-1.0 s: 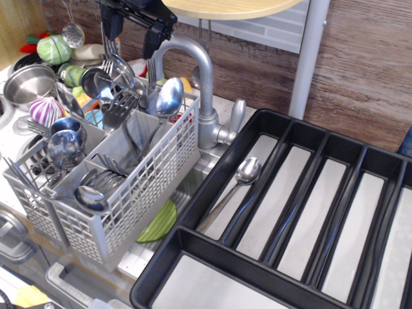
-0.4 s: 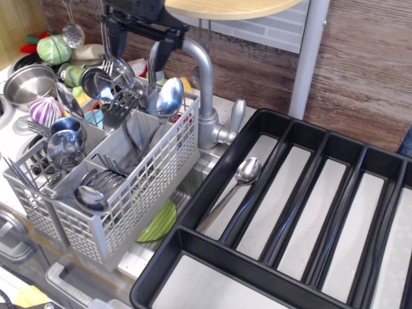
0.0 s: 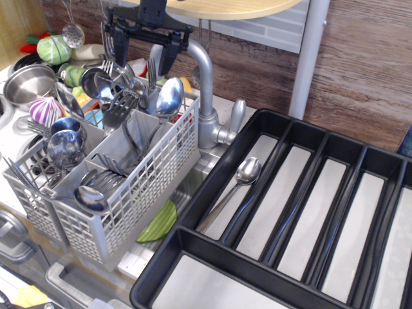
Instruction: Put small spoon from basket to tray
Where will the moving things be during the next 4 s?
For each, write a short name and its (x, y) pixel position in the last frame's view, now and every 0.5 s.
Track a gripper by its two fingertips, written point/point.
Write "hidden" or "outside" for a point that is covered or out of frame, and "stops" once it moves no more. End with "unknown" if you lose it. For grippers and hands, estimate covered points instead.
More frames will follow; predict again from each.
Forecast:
small metal spoon: (144, 124) (144, 124) (144, 124) (147, 119) (154, 100) (157, 65) (181, 42) (208, 87) (205, 136)
black gripper: (120, 62)/(162, 74) (118, 68)/(160, 80) (113, 84)/(154, 98) (134, 85)/(148, 90) (149, 60)/(155, 62) (141, 17)/(147, 20) outside (199, 33)/(206, 36) (199, 95)/(205, 98)

